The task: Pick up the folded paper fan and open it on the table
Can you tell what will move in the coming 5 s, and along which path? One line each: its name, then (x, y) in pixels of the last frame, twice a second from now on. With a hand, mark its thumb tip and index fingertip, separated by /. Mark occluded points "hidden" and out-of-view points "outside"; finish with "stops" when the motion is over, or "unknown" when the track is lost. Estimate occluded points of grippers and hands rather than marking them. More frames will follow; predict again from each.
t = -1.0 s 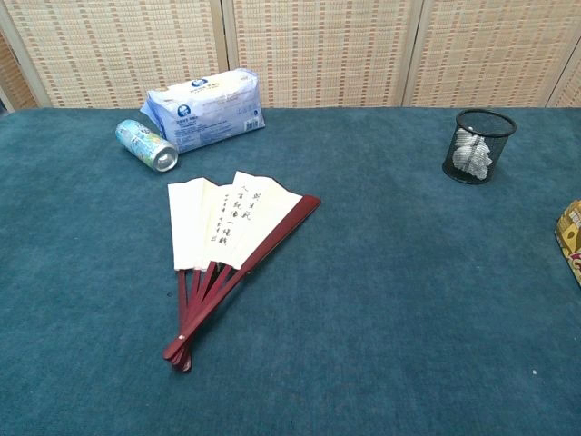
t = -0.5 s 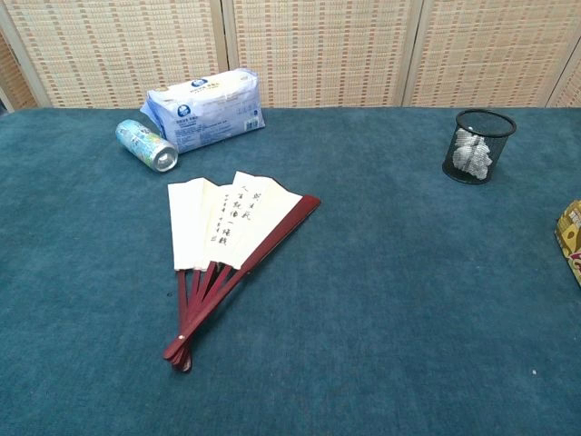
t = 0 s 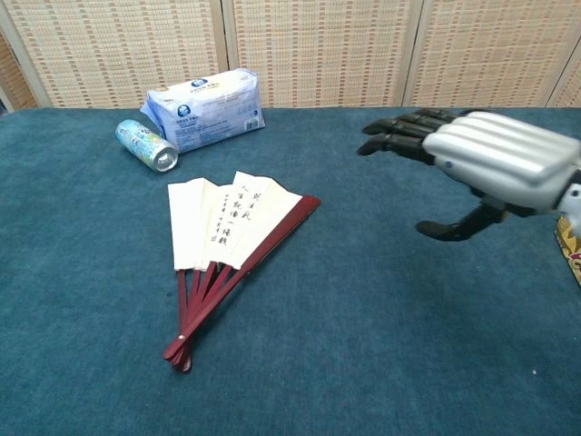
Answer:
paper folding fan with red ribs: (225, 243) (225, 243) (225, 243) (224, 241) (214, 219) (171, 162) (159, 100) (129, 104) (115, 116) (110, 123) (119, 114)
right robot hand: (418, 227)/(359, 152) (284, 259)/(243, 216) (273, 268)/(246, 238) (261, 258)/(247, 241) (243, 222)/(240, 210) (208, 133)/(205, 118) (189, 67)/(188, 45) (154, 70)/(156, 48) (136, 80)/(139, 58) (132, 85)/(135, 62) (150, 75)/(154, 53)
left robot hand: outside outside outside outside outside outside (6, 236)/(42, 174) (80, 197)/(89, 148) (114, 183)/(108, 150) (112, 170)/(102, 152) (94, 158)/(82, 140)

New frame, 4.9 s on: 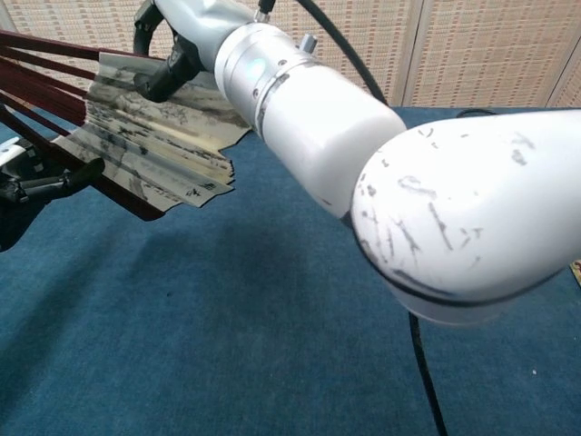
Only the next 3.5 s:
paper folding fan with red ribs: (111, 119) (152, 96) (182, 102) (199, 139) (231, 182) (273, 229) (279, 262) (281, 269)
right robot hand: (137, 80)/(141, 57) (202, 58)/(204, 36) (235, 63)/(233, 42) (271, 118)/(270, 103) (316, 182)/(298, 162) (373, 250)/(320, 197) (428, 300)/(353, 195) (477, 317)/(389, 215)
left robot hand: (102, 163)/(90, 146) (65, 142)/(52, 117) (51, 137)/(44, 116) (36, 158)/(47, 142) (28, 197)/(48, 163) (25, 236)/(41, 171) (24, 230)/(36, 163) (26, 233)/(41, 159)

